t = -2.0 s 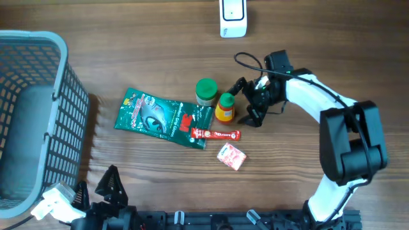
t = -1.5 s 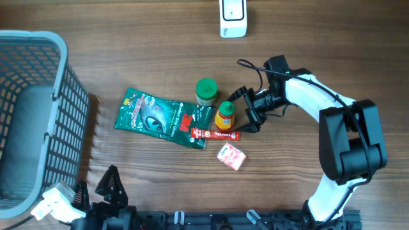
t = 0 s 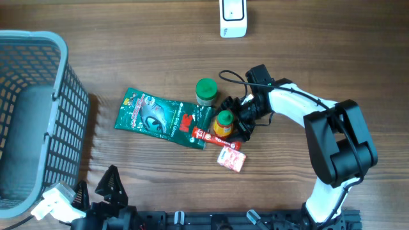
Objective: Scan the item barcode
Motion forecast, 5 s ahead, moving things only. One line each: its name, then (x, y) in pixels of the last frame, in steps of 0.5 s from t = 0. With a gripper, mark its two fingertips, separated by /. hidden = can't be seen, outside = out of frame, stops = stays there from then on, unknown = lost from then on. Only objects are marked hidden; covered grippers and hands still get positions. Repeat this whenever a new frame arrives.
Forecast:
red and yellow sauce bottle: (223, 125) (228, 125) (257, 125) (259, 131) (262, 137) (262, 146) (255, 152) (244, 152) (243, 153) (240, 155) (243, 156)
red stick sachet: (216, 139) (216, 139) (216, 139) (216, 140) (220, 142) (226, 151) (229, 157) stops
pink tissue pack: (231, 159) (231, 159) (231, 159) (231, 161) (228, 167) (226, 174) (224, 178) stops
robot's right gripper: (211, 118)/(226, 138) (214, 117)/(224, 131) (258, 119)/(266, 136) (275, 114)/(280, 133) (277, 116)/(292, 139) (267, 135)/(278, 150) (265, 141)/(276, 156) (242, 145)/(251, 162) (242, 149)/(252, 167) (246, 157)/(253, 172) (245, 159)/(257, 175)

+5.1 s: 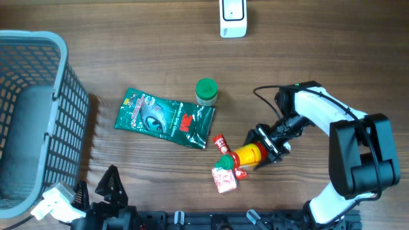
red and yellow sauce bottle: (244, 157) (241, 116) (248, 65) (243, 25) (237, 12) (231, 3) (328, 38) (401, 103) (400, 106) stops
robot's right gripper: (243, 152)/(254, 169) (239, 116)/(246, 134) (263, 42)/(266, 60) (255, 13)/(254, 28) outside/(252, 5) outside/(246, 0) (341, 30)/(339, 48) outside outside (282, 42)/(301, 70) (193, 71)/(224, 71)

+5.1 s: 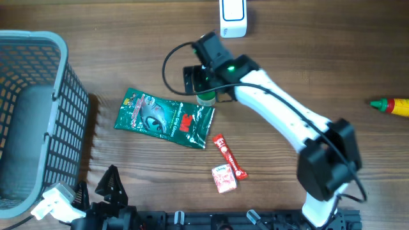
small jar with green lid: (206, 92) (208, 93) (210, 96) (210, 96) (210, 96) (214, 98) (223, 103) (231, 109) (232, 111) (235, 116) (244, 121)
robot's right gripper: (189, 80)/(219, 75) (199, 92)/(219, 87) (220, 114)/(239, 96) (203, 77)/(227, 98) (208, 76)/(228, 98) (204, 88)/(222, 104) (221, 109)/(247, 102) (224, 79)/(249, 99) (230, 102)/(244, 121) (227, 105)/(251, 106) (234, 92)/(267, 90)

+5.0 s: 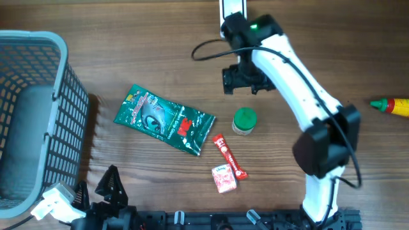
small jar with green lid: (244, 121) (244, 121) (242, 120) (241, 115) (243, 109) (242, 109) (242, 109) (241, 109) stops
robot's right gripper: (234, 92)/(267, 90) (245, 91)/(261, 119) (238, 113)/(248, 131) (235, 115)/(254, 113) (234, 106)/(264, 97) (236, 87)/(258, 110) (232, 94)/(248, 118) (231, 104)/(245, 118) (224, 104)/(254, 107) (228, 103)/(253, 110) (228, 107)/(248, 112)

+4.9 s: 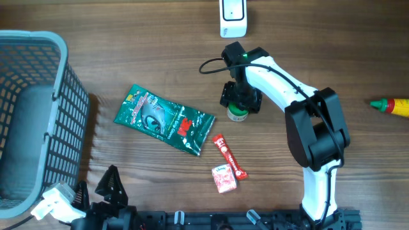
small jar with green lid: (238, 109) (240, 109) (245, 123) (208, 148) (216, 126) (230, 68) hidden hidden hidden hidden (400, 73)
robot's right gripper: (228, 106)/(248, 112) (232, 107)/(250, 112) (231, 123)/(250, 129) (190, 154)/(212, 155) (207, 117)/(228, 121) (218, 57)/(239, 59) (221, 13)/(243, 13) outside (229, 10)/(249, 9) (372, 12)/(391, 24) (397, 72)/outside

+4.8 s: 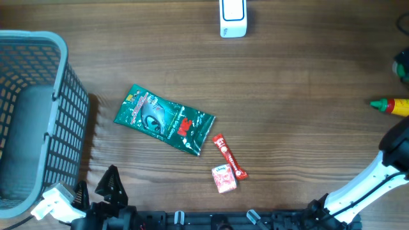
small jar with green lid: (403, 68) (397, 82) stops
green 3M glove packet: (165, 119) (165, 119) (165, 119) (165, 119) (165, 119) (165, 119) (172, 117) (206, 106) (232, 100) (221, 110) (219, 112)
robot's right gripper: (403, 58)/outside (390, 75)/(408, 98) outside (259, 28)/(288, 38) (175, 123)/(193, 101) (173, 112)/(186, 92) (194, 106)/(194, 106) (243, 95)/(243, 94) (254, 106)/(254, 106) (238, 114)/(268, 109) (197, 92)/(225, 92)

